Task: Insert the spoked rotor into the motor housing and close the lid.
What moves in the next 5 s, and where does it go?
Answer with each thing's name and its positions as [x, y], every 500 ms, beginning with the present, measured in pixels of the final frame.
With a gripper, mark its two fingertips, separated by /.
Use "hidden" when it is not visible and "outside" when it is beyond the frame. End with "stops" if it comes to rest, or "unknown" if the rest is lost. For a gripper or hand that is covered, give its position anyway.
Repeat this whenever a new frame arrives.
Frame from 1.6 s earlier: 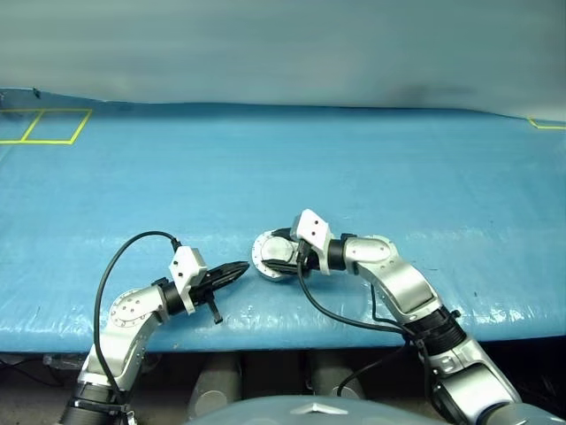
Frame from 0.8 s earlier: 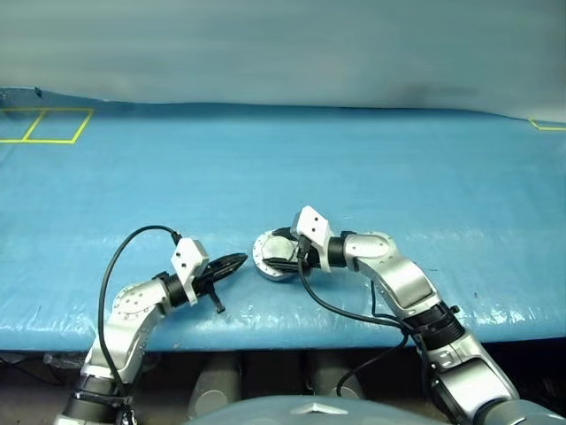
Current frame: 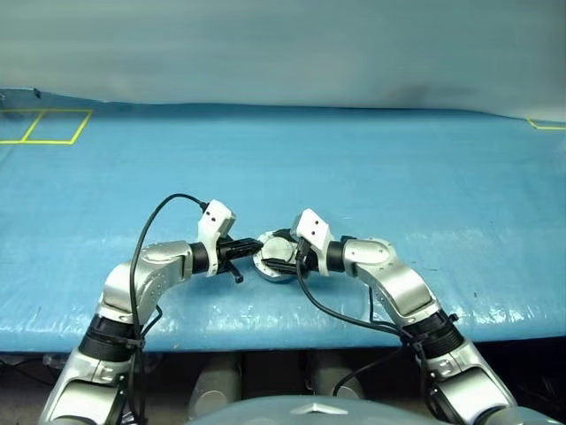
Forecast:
round silver lid: [278, 253] [284, 258] [289, 261] [289, 261] [287, 261] [285, 261] [285, 262] [286, 263] [288, 260] [291, 232] [275, 204]
silver motor housing: [278, 259] [284, 264] [289, 267] [289, 267] [288, 267] [286, 267] [286, 268] [286, 269] [288, 266] [292, 236] [276, 207]
left gripper: [263, 243]/[262, 247] [270, 247]/[268, 250] [276, 250]/[273, 253] [275, 250]/[273, 253] [273, 250]/[271, 253] [271, 250]/[269, 253] [271, 251]/[269, 254] [272, 252]/[270, 256] [262, 236]/[260, 239] [243, 222]/[243, 225] [240, 219]/[242, 234]
right gripper: [262, 260]/[272, 233] [289, 263]/[307, 250] [307, 267]/[323, 268] [294, 265]/[299, 279] [300, 265]/[303, 279] [304, 269]/[305, 279] [302, 270]/[304, 280] [299, 270]/[303, 281] [300, 267]/[303, 279] [303, 240]/[305, 252] [288, 212]/[290, 225]

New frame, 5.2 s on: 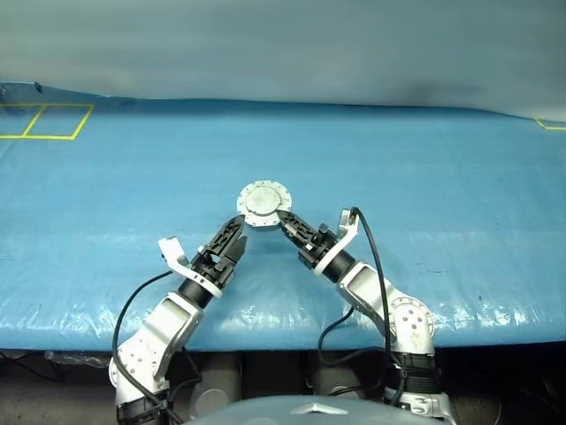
round silver lid: [264, 203] [264, 212] [252, 221] [249, 222] [219, 200] [186, 184] [192, 168] [184, 169] [184, 177] stops
silver motor housing: [264, 206] [264, 216] [252, 226] [249, 226] [220, 204] [187, 190] [193, 173] [185, 174] [186, 183] stops
left gripper: [243, 214]/[246, 236] [247, 215]/[252, 239] [248, 215]/[253, 240] [248, 215]/[251, 236] [219, 193]/[222, 210] [187, 176]/[190, 193] [194, 160]/[195, 175] [192, 170]/[196, 184] [179, 243]/[208, 251] [189, 234]/[225, 249] [193, 236]/[227, 251]
right gripper: [277, 210]/[279, 223] [275, 220]/[279, 233] [264, 229]/[269, 242] [265, 230]/[269, 241] [268, 259]/[288, 253] [272, 269]/[303, 248] [276, 274]/[306, 251] [279, 275]/[309, 254] [286, 267]/[315, 247] [302, 264]/[333, 248] [303, 259]/[335, 244]

